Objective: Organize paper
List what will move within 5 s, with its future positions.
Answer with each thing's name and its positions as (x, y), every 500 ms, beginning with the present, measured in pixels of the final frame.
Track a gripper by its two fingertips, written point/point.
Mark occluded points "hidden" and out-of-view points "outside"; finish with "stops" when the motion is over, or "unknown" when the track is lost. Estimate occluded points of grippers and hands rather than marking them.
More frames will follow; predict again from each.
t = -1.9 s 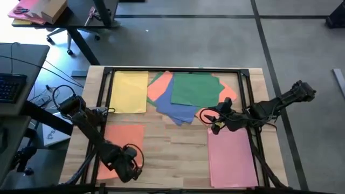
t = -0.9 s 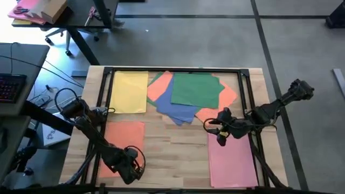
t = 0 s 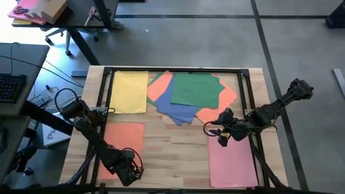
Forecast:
orange paper sheet B: (172, 94) (172, 94) (172, 94) (172, 94) (172, 94) (172, 94) (172, 94) (173, 94) (177, 95) (182, 97) (182, 97)
green paper sheet A: (195, 90) (195, 90) (195, 90) (195, 90) (195, 90) (195, 90) (195, 90) (195, 90) (198, 91) (202, 92) (202, 92)
blue paper sheets: (181, 99) (181, 99) (181, 99) (181, 99) (181, 99) (181, 99) (181, 99) (181, 99) (186, 101) (191, 103) (191, 103)
green paper sheet B: (171, 93) (171, 93) (171, 93) (171, 93) (171, 93) (171, 93) (171, 93) (172, 93) (176, 95) (182, 98) (182, 98)
left gripper: (135, 176)/(140, 171) (133, 176)/(138, 172) (135, 176)/(140, 171) (135, 176)/(140, 172) (139, 169)/(144, 163) (152, 139)/(157, 131) (163, 103)/(167, 96) (162, 91)/(167, 83) (168, 96)/(173, 88) (171, 98)/(176, 89) (164, 95)/(170, 87)
right gripper: (218, 139)/(209, 131) (219, 141)/(210, 132) (220, 144)/(210, 137) (226, 155)/(214, 150) (225, 154)/(214, 148) (213, 134)/(205, 124) (206, 115)/(200, 104) (206, 107)/(200, 96) stops

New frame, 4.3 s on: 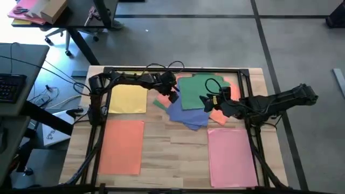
orange paper sheet B: (182, 97) (182, 97) (182, 97) (183, 97) (186, 98) (189, 99) (190, 99) (190, 100) stops
blue paper sheets: (191, 103) (191, 103) (191, 103) (192, 103) (195, 104) (197, 105) stops
green paper sheet B: (182, 98) (182, 98) (182, 98) (183, 98) (186, 99) (189, 100) (190, 101) (191, 101) (191, 101) stops
left gripper: (175, 100)/(180, 91) (167, 95)/(172, 86) (162, 99)/(168, 90) (164, 98)/(170, 90) (168, 97)/(173, 88) (170, 97)/(175, 88) (172, 98)/(177, 89) (172, 100)/(177, 90) (173, 101)/(178, 92) (174, 103)/(179, 93) (176, 105)/(180, 92)

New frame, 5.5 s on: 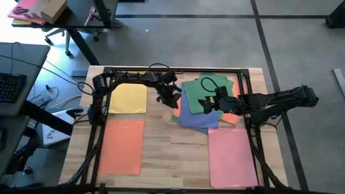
orange paper sheet B: (194, 101) (191, 100) (187, 98) (185, 98) (185, 98) (186, 98) (187, 99) (188, 99) (190, 99) (192, 99) (189, 98)
blue paper sheets: (199, 106) (196, 105) (193, 103) (191, 102) (191, 102) (192, 103) (193, 103) stops
green paper sheet B: (195, 103) (192, 101) (189, 100) (187, 99) (187, 99) (188, 100) (189, 100) stops
left gripper: (177, 107)/(181, 92) (175, 102)/(179, 88) (172, 97)/(177, 85) (170, 94)/(176, 84) (169, 94)/(174, 85) (170, 95)/(175, 85) (171, 98)/(176, 88) (172, 102)/(177, 92) (174, 102)/(178, 92) (177, 101)/(181, 90) (176, 98)/(180, 89)

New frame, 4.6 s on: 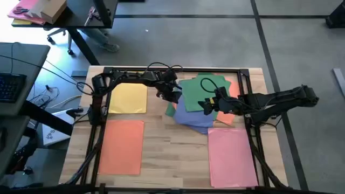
orange paper sheet A: (121, 147) (121, 147) (121, 147) (121, 147) (122, 147) (122, 145) (124, 140) stops
orange paper sheet B: (192, 99) (189, 98) (164, 82) (135, 125) (129, 141) (124, 152) (126, 142) (125, 136) (123, 138) stops
blue paper sheets: (196, 105) (195, 105) (186, 102) stops
green paper sheet B: (192, 102) (190, 101) (183, 99) stops
left gripper: (177, 101)/(182, 89) (175, 97)/(180, 88) (151, 79)/(154, 75) (139, 109)/(142, 108) (125, 141)/(127, 141) (115, 166)/(118, 166) (121, 158)/(124, 157) (121, 150)/(123, 149) (117, 154)/(120, 153) (114, 157)/(117, 156) (112, 159)/(114, 158)
right gripper: (204, 110)/(198, 102) (204, 111)/(198, 102) (205, 113)/(198, 102) (206, 113)/(198, 102) (204, 112)/(197, 102) (201, 112)/(195, 102) (198, 115)/(193, 105) stops

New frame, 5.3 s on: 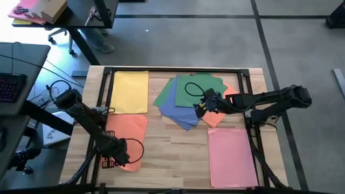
left gripper: (111, 159)/(114, 159) (114, 160)/(118, 159) (114, 161)/(120, 160) (113, 161)/(122, 160) (113, 161)/(123, 161) (112, 161)/(123, 161) (135, 149)/(145, 147) (148, 147)/(158, 145) (137, 159)/(146, 160) (144, 157)/(154, 157) (172, 139)/(180, 137)
right gripper: (198, 114)/(193, 105) (198, 114)/(193, 105) (198, 114)/(193, 105) (198, 114)/(193, 105) (198, 115)/(193, 105) (198, 115)/(193, 106) (198, 116)/(192, 107) (198, 116)/(192, 107) (198, 117)/(192, 108) (204, 116)/(197, 107) (224, 111)/(215, 103)

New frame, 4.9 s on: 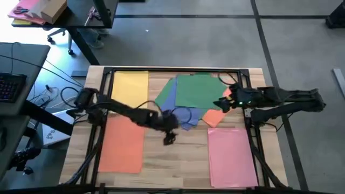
left gripper: (166, 142)/(175, 140) (194, 128)/(203, 126) (197, 132)/(206, 133) (196, 134)/(205, 137) (194, 135)/(204, 139) (194, 140)/(203, 144) (194, 146)/(203, 151) (195, 151)/(203, 157) (193, 151)/(202, 157) (193, 153)/(202, 159) (195, 153)/(204, 158)
right gripper: (223, 110)/(213, 102) (231, 112)/(223, 103) (236, 113)/(228, 106) (236, 113)/(228, 107) (235, 113)/(227, 107) (234, 113)/(226, 108) (233, 113)/(224, 108) (231, 114)/(223, 109) stops

